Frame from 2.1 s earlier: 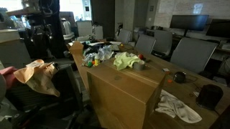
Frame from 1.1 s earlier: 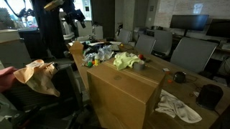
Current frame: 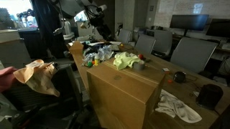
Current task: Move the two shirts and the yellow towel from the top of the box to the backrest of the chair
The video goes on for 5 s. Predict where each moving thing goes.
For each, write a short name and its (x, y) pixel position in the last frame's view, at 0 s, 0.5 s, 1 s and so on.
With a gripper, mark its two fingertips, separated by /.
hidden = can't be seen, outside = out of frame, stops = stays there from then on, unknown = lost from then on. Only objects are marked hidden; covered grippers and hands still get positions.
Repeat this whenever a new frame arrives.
yellow towel: (125, 60) (125, 60) (125, 60) (125, 60) (125, 60) (125, 60) (125, 60) (125, 61) (125, 60) (124, 60) (112, 57)
gripper: (111, 40)/(106, 40) (115, 44)/(110, 43) (120, 45)/(114, 43) (122, 43)/(115, 41) (128, 48)/(121, 47) (127, 56)/(121, 55) (130, 58)/(124, 57) (130, 57)/(125, 56) (128, 56)/(127, 56) (122, 53)/(122, 53) (108, 47)/(108, 47)

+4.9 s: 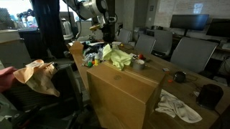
yellow towel: (116, 57) (98, 57) (84, 56) (75, 49) (67, 38) (59, 35) (51, 34) (37, 33) (23, 34) (20, 36) (18, 37)
gripper: (112, 48)/(111, 48) (96, 45)/(96, 45) (82, 43)/(82, 43) (72, 30)/(72, 30) (62, 17)/(62, 17) (54, 13)/(53, 14) (45, 12)/(44, 12) (29, 10)/(29, 11) (16, 9)/(15, 9) (11, 14)/(10, 14) (10, 17)/(9, 17)

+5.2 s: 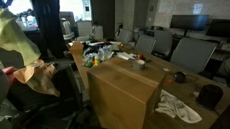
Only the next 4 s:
yellow towel: (17, 37) (18, 38) (18, 47) (21, 56) (24, 64) (27, 73) (29, 76) stops
gripper: (9, 16)/(8, 16) (10, 17)/(9, 17) (15, 27)/(14, 27) (17, 37)/(16, 37) (21, 46)/(20, 46) (26, 48)/(19, 50) (35, 43)/(18, 48) (56, 27)/(42, 35) (67, 23)/(55, 30)

